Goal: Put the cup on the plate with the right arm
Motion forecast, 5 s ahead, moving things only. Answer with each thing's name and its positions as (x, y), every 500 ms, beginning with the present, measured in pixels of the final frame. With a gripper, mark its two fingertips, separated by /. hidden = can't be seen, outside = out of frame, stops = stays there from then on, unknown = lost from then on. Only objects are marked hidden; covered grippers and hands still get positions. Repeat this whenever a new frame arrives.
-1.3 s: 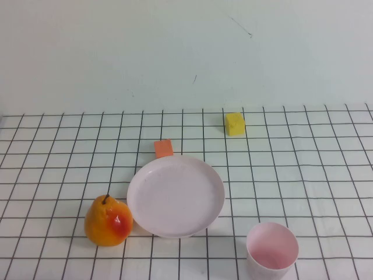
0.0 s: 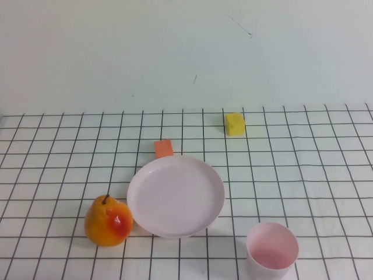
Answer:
pink cup: (272, 253) (272, 253) (272, 253) (272, 253) (273, 252) (264, 234) (240, 212) (211, 190) (194, 177) stops
robot's right gripper: outside outside outside (336, 194)/(352, 183) (291, 235)/(304, 221) (279, 232)/(280, 230) (207, 140)/(207, 139) (202, 164)/(203, 163) (190, 144)/(200, 131) outside outside

